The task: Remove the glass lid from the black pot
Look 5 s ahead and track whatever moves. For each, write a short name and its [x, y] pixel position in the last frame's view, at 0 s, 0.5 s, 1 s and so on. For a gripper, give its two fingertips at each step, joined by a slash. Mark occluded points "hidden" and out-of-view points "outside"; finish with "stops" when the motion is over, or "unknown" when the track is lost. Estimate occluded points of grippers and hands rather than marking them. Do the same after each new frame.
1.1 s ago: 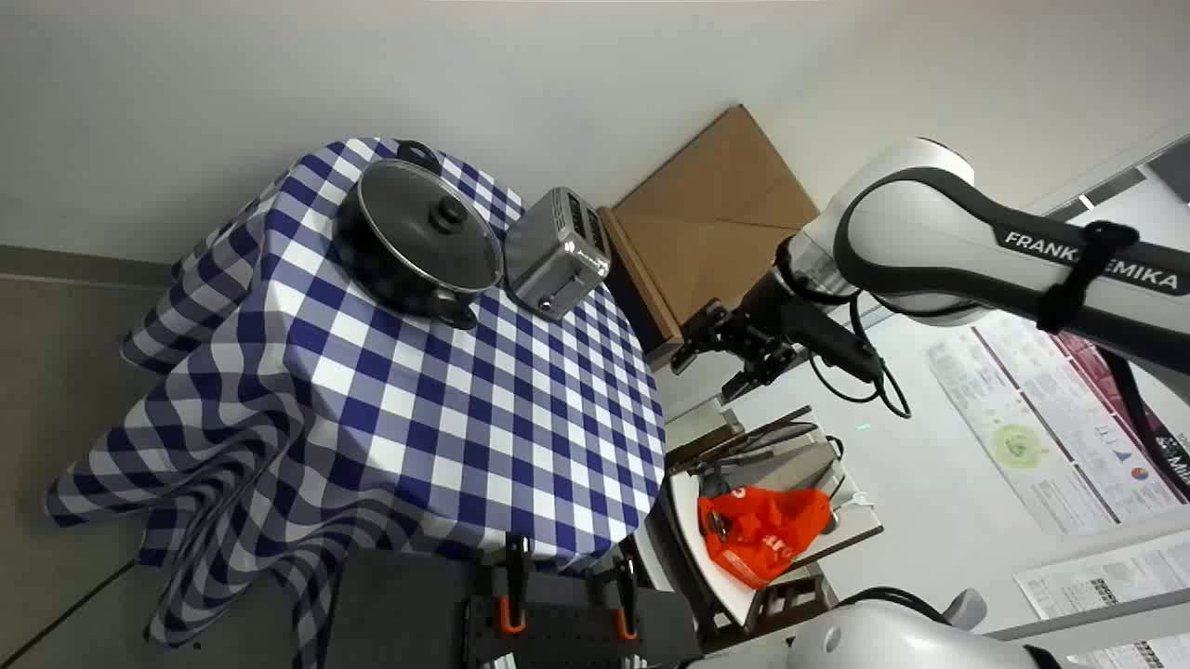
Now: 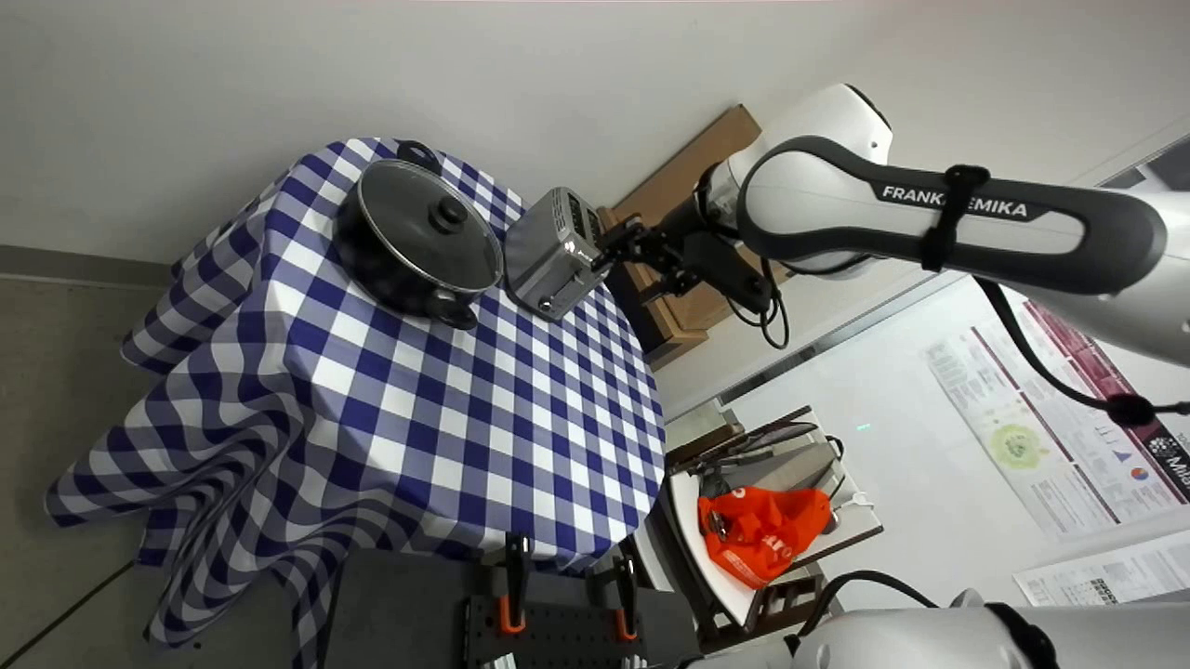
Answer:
gripper: [639, 297]/[594, 272] [595, 259]/[550, 236] [547, 239]/[498, 217] [524, 227]/[472, 209] [514, 228]/[463, 212] [504, 223]/[451, 207] [497, 218]/[444, 202] [473, 214]/[444, 206] [458, 204]/[457, 203] [480, 211]/[455, 203] [494, 223]/[443, 206]

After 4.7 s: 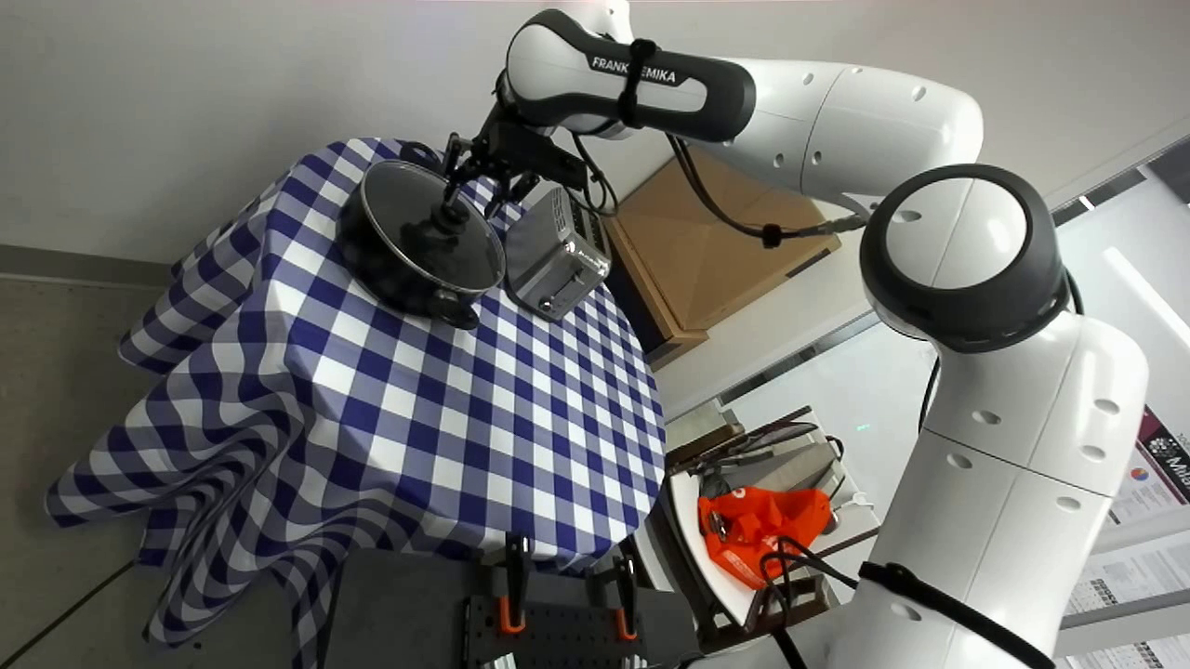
glass lid with black knob: [433, 225] [433, 225] [435, 224] [441, 224] [508, 240] [577, 271] [657, 363] [657, 418] [621, 435] [608, 432] [599, 427]
gripper: [488, 215]/[452, 203] [492, 227]/[442, 211] [474, 224]/[447, 215] [476, 220]/[449, 211] [523, 196]/[496, 182] [620, 272]/[597, 258] [692, 368]/[672, 354] [685, 421]/[667, 407] [645, 436]/[626, 425] [619, 425]/[600, 416] [619, 432]/[584, 414]

